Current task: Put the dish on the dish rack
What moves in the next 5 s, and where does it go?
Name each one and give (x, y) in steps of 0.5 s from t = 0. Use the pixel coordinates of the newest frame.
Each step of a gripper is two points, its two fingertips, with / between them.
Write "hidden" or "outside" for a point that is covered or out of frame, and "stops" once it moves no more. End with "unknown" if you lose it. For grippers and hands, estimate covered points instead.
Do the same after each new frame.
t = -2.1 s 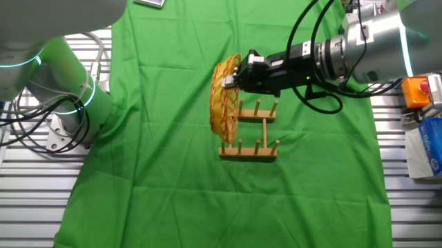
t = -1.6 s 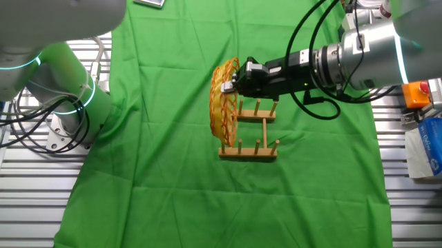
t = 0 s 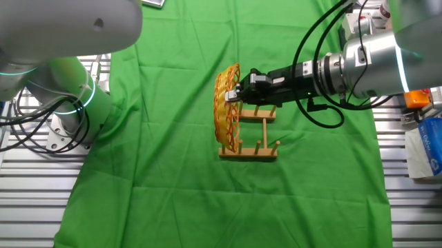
orange woven wicker dish: (227, 107) (227, 108) (227, 109) (228, 109) (229, 111) (231, 114) (229, 115) (229, 116) (231, 118) (250, 125) (250, 125)
gripper: (229, 99)/(229, 99) (229, 100)/(230, 100) (229, 100)/(229, 101) (230, 99)/(230, 100) (226, 98)/(232, 102) (225, 94)/(236, 101) (223, 92)/(235, 101) (225, 92)/(237, 100) (224, 91)/(242, 101) (233, 92)/(252, 102) (228, 86)/(254, 102)

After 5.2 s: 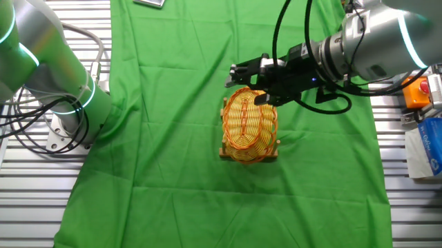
gripper: (229, 85)/(256, 102) (230, 92)/(251, 103) (235, 90)/(256, 102) (232, 90)/(255, 104) (232, 87)/(254, 104) (236, 81)/(254, 102) (240, 80)/(254, 104) (237, 97)/(251, 121) (234, 109)/(251, 133) (230, 111)/(247, 134) (232, 109)/(246, 134)

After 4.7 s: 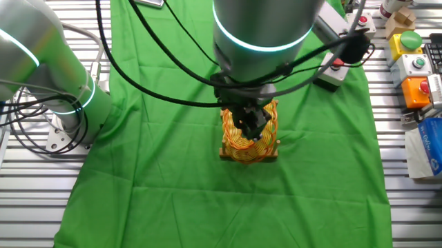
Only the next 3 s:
gripper: (228, 110)/(245, 133) (232, 109)/(244, 135) (234, 109)/(243, 135) (233, 112)/(242, 132) (247, 124)/(257, 141) (268, 138)/(279, 155) (273, 142)/(284, 158)

